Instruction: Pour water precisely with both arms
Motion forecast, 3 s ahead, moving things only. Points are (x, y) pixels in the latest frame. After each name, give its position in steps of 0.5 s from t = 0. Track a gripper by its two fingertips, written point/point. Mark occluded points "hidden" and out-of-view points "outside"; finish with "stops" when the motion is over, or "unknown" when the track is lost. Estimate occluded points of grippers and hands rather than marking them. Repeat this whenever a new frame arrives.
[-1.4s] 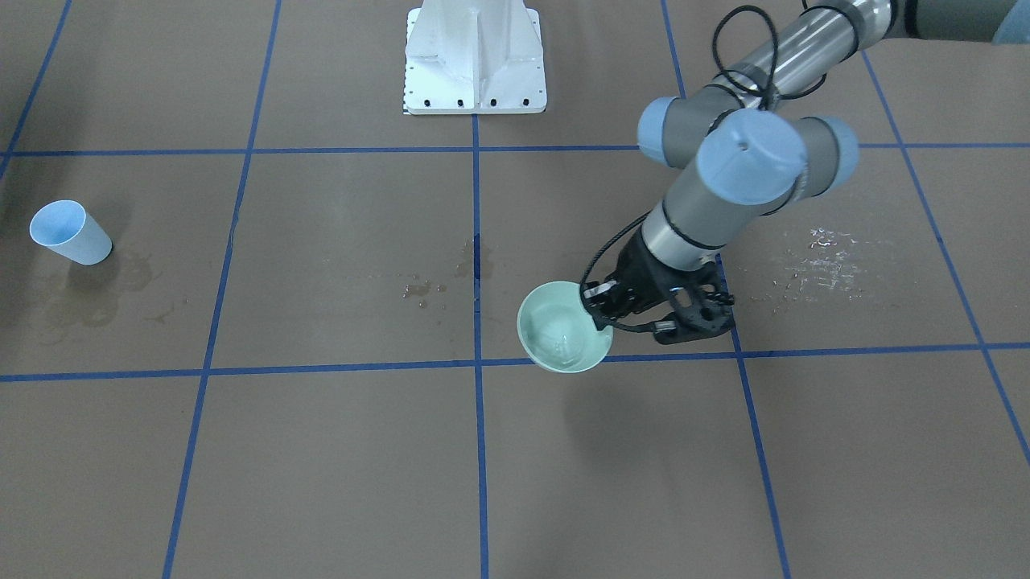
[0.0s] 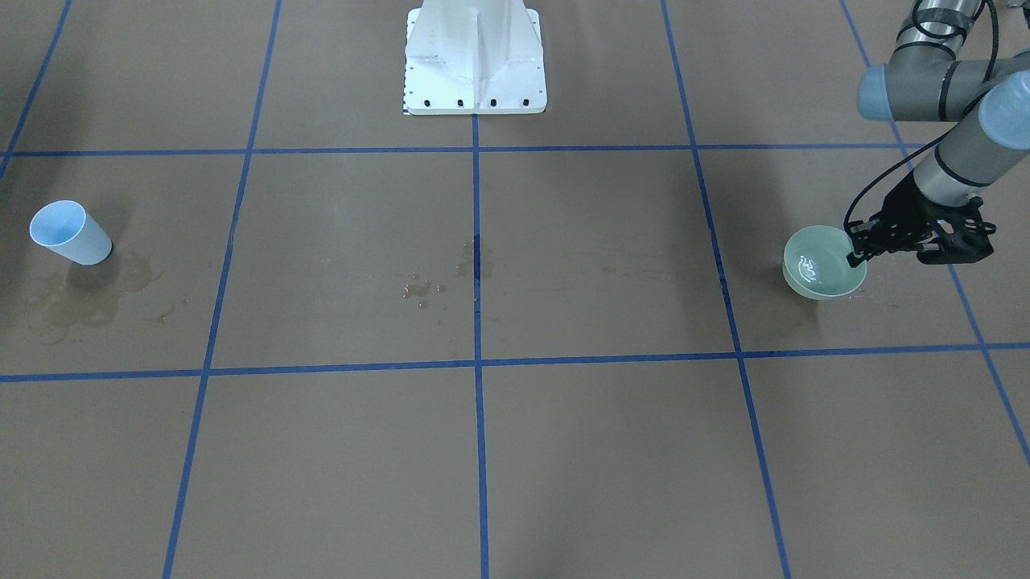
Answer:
robot's left gripper: (852, 265)/(851, 265) (862, 268)/(851, 268) (920, 269)/(872, 270) outside/(973, 263) outside outside outside

